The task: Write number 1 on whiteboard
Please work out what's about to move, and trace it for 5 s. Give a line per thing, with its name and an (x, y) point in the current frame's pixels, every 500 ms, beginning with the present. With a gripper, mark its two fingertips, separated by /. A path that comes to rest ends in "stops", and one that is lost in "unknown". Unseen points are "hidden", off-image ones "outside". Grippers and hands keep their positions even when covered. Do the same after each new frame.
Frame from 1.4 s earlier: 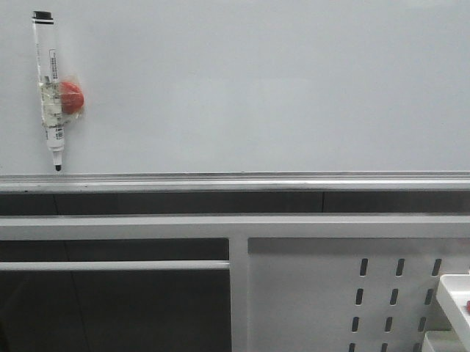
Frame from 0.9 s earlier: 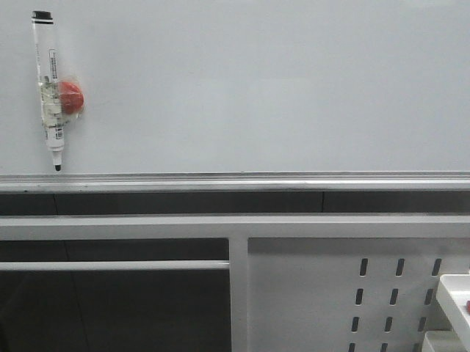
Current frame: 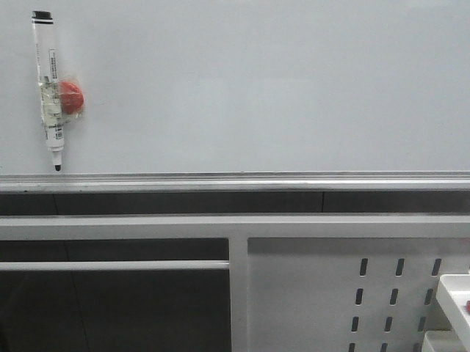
left gripper: outside outside outside outside outside outside outside outside outside (27, 91)/(0, 84) (55, 134)/(12, 110)

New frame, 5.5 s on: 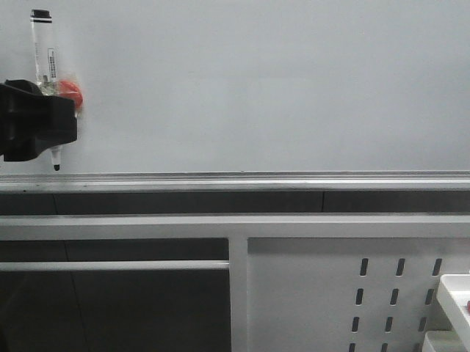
white marker with taped red magnet: (52, 92) (59, 92) (66, 93) (78, 87) (126, 86) (149, 96) (148, 97) (148, 97) (146, 110) (222, 94) (294, 59)
left gripper: (75, 120)/(38, 110) (86, 123)/(50, 114) (97, 126)/(62, 118) (111, 129)/(77, 122) (144, 159)/(114, 149) (157, 179)/(130, 167) (154, 180)/(128, 168) (154, 180)/(128, 168) (151, 192)/(122, 179) outside outside
right gripper: outside outside outside outside outside (184, 7)/(209, 0) (156, 26)/(187, 7) (109, 28)/(165, 18) (129, 54)/(162, 44) (211, 43)/(240, 37) (292, 13)/(316, 12)

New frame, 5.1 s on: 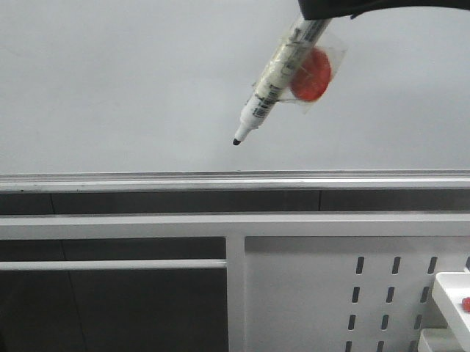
white marker with taped red magnet: (300, 46) (304, 19) (270, 1) (244, 7) (229, 36) (224, 48) (218, 82) (201, 121) (167, 60) (147, 0) hidden
right gripper: (301, 0)/(325, 0) (303, 0)/(327, 0) (271, 0)/(296, 0) (234, 0)/(260, 0) (213, 15)/(240, 15) (208, 25)/(235, 25) (202, 60)/(228, 60) (181, 104)/(209, 102) (151, 72)/(187, 67) outside outside

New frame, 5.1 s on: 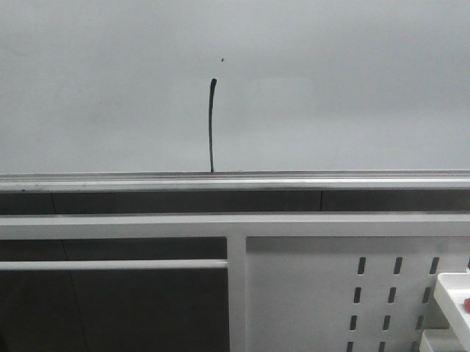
white marker with taped red magnet: hidden hidden hidden hidden hidden hidden hidden hidden hidden (134, 43) (123, 0)
left gripper: outside outside outside outside outside outside outside outside (29, 31)/(20, 27) (141, 103)/(116, 97) (139, 30)/(114, 27)

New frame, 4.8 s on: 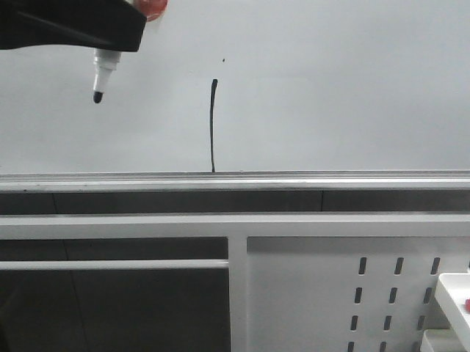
white marker with taped red magnet: (125, 0) (120, 0) (117, 0) (113, 0) (82, 0) (57, 0) (121, 35) (154, 50) (140, 57) (145, 73) (145, 75)
left gripper: (141, 35)/(116, 32) (137, 22)/(112, 20) (131, 32)/(105, 29) (125, 43)/(98, 39) (93, 40)/(66, 37) (82, 40)/(56, 40) (147, 84)/(122, 84) (177, 93)/(154, 92) (170, 83)/(147, 86) (184, 95)/(159, 100) (185, 100)/(159, 103)

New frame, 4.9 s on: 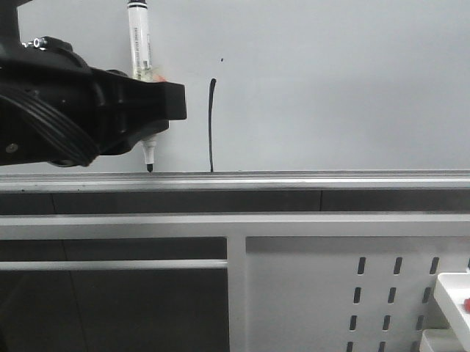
white marker with taped red magnet: (145, 78) (148, 66) (151, 60) (152, 72) (149, 76) (147, 80) stops
left gripper: (184, 102)/(159, 105) (186, 92)/(161, 95) (187, 87)/(163, 90) (185, 96)/(161, 99) (182, 95)/(153, 96) (180, 94)/(144, 92) outside outside outside outside outside

